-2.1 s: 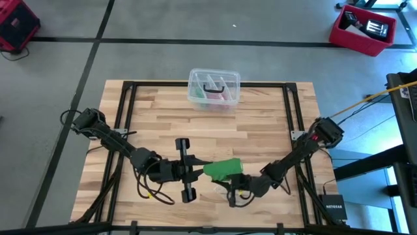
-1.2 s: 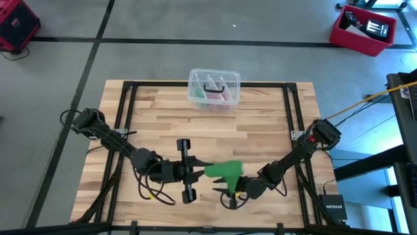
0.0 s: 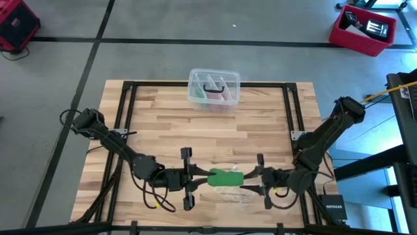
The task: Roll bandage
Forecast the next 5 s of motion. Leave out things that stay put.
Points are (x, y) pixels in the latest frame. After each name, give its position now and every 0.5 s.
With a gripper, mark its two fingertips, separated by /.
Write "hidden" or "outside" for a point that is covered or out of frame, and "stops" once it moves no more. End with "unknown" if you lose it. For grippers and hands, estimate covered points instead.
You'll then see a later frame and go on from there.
robot's left gripper: (216, 177)/(216, 178) (217, 176)/(217, 178) (218, 174)/(218, 175) (217, 175)/(217, 177) (217, 176)/(217, 178) (216, 178)/(216, 180) (216, 180)/(216, 181) (216, 179)/(216, 180) (217, 179)/(217, 181) (215, 182)/(215, 184) (213, 186)/(213, 188)
robot's right gripper: (239, 187)/(238, 179) (240, 186)/(239, 178) (234, 177)/(234, 170) (235, 176)/(235, 176) (240, 190)/(240, 189) (247, 195)/(245, 190) (238, 193)/(235, 179) (234, 183)/(233, 173) (233, 179)/(232, 170) (235, 175)/(235, 175) (240, 178)/(240, 177)

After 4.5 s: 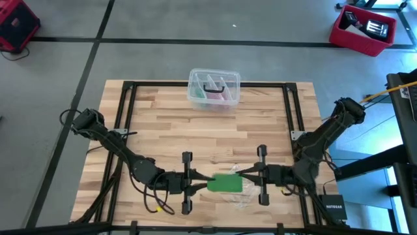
green bandage roll: (225, 183) (225, 184) (225, 185) (225, 187) (223, 194) (223, 196) (224, 195) (224, 196) (223, 195) (222, 192) (224, 190)
robot's left gripper: (215, 182)/(215, 184) (213, 186)/(213, 188) (217, 177)/(217, 179) (215, 182)/(215, 184) (214, 192)/(214, 193) (215, 191)/(215, 193) (216, 189)/(216, 191) (216, 189)/(216, 190) (217, 186)/(216, 188) (217, 186)/(217, 187) (203, 175)/(203, 185)
robot's right gripper: (235, 175)/(235, 175) (240, 178)/(240, 177) (238, 183)/(238, 176) (250, 194)/(249, 181) (247, 195)/(247, 183) (237, 195)/(237, 184) (240, 196)/(240, 186) (237, 196)/(237, 186) (232, 194)/(232, 183) (231, 186)/(232, 185) (237, 184)/(237, 184)

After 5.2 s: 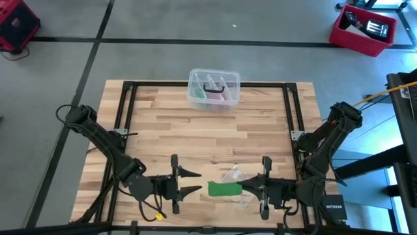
robot's left gripper: (202, 176)/(202, 185) (200, 185)/(200, 195) (209, 185)/(210, 194) (212, 185)/(213, 194) (213, 180)/(213, 189) (214, 182)/(214, 191) (216, 184)/(217, 193) (216, 181)/(217, 185) (209, 180)/(209, 180) (204, 180)/(204, 181) (207, 181)/(207, 190)

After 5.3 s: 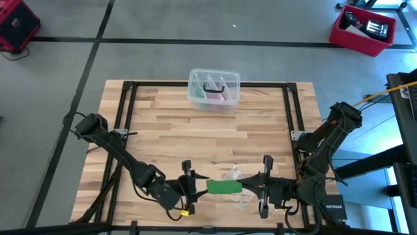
green bandage roll: (224, 187) (225, 191) (223, 194) (221, 192) (221, 194) (221, 195) (220, 195) (219, 191) stops
robot's left gripper: (209, 178)/(210, 189) (205, 182)/(205, 192) (204, 181)/(205, 192) (207, 184)/(208, 195) (207, 184)/(208, 195) (207, 184)/(208, 195) (207, 183)/(208, 195) (211, 176)/(212, 187) (210, 183)/(210, 183) (209, 187)/(209, 187) (209, 187)/(209, 187)
robot's right gripper: (237, 183)/(237, 182) (237, 185)/(237, 184) (236, 190)/(236, 189) (232, 188)/(232, 187) (232, 190)/(232, 189) (232, 192)/(232, 191) (233, 193)/(233, 192) (228, 183)/(228, 182) (232, 184)/(233, 178) (261, 191)/(262, 185) (246, 181)/(248, 176)

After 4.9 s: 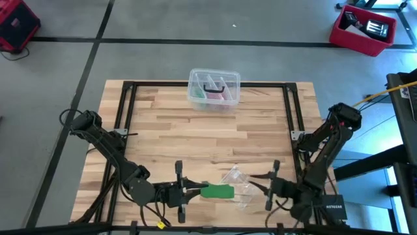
robot's left gripper: (208, 187)/(208, 187) (208, 187)/(208, 187) (208, 187)/(208, 188) (208, 187)/(208, 188) (208, 187)/(208, 188) (208, 182)/(208, 183) (212, 169)/(212, 170) (211, 167)/(211, 168) (214, 170)/(214, 172) (216, 187)/(215, 188) (211, 200)/(211, 201)
robot's right gripper: (249, 181)/(251, 176) (233, 177)/(234, 172) (229, 192)/(229, 180) (225, 195)/(225, 184) (221, 191)/(221, 185) (227, 199)/(227, 199) (229, 211)/(229, 210) (235, 223)/(235, 222) (230, 213)/(230, 213) (231, 190)/(231, 189) (227, 170)/(227, 169)

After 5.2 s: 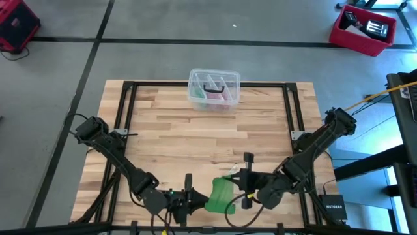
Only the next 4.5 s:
green bandage roll: (220, 197) (220, 204) (219, 206) (218, 207) (218, 207) (217, 203) (217, 197) stops
robot's left gripper: (210, 204)/(210, 205) (211, 206)/(211, 206) (212, 198)/(211, 199) (212, 197)/(212, 197) (212, 197)/(212, 197) (212, 196)/(212, 196) (210, 190)/(210, 190) (207, 192)/(207, 193) stops
robot's right gripper: (225, 175)/(225, 175) (221, 191)/(221, 191) (222, 206)/(222, 206) (222, 211)/(220, 207) (221, 213)/(220, 207) (220, 203)/(219, 194) (221, 200)/(220, 191) (221, 188)/(222, 179) (222, 183)/(222, 174) (245, 181)/(244, 172)

